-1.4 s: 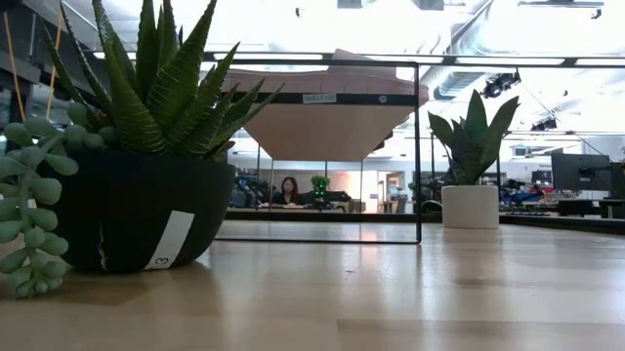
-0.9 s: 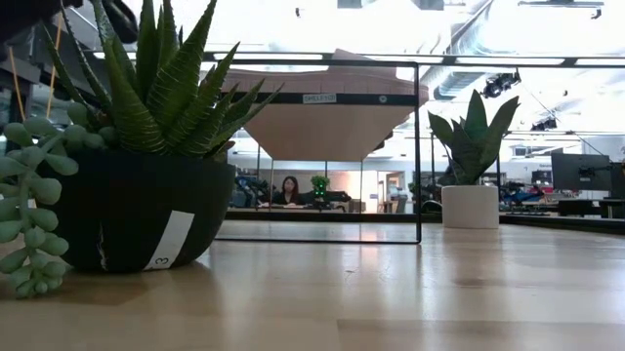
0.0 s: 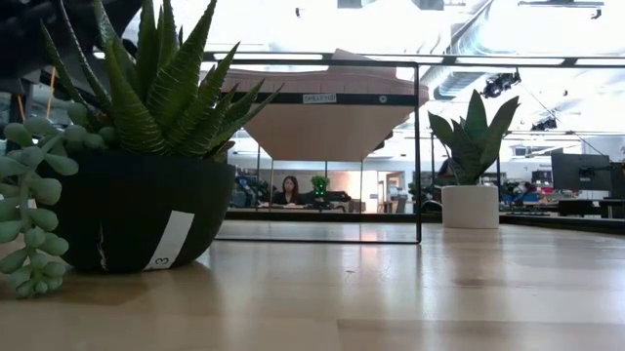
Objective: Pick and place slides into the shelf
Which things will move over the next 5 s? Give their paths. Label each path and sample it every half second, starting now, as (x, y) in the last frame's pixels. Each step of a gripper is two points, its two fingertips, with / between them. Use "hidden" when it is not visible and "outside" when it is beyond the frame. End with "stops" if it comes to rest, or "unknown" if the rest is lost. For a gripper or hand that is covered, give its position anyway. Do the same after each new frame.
robot's left gripper: outside (161, 25)/(161, 25) (154, 89)/(154, 89) stops
robot's right gripper: outside outside outside outside outside outside outside (489, 24)/(489, 24) (486, 82)/(486, 82) (494, 87)/(494, 87) (493, 88)/(493, 88)

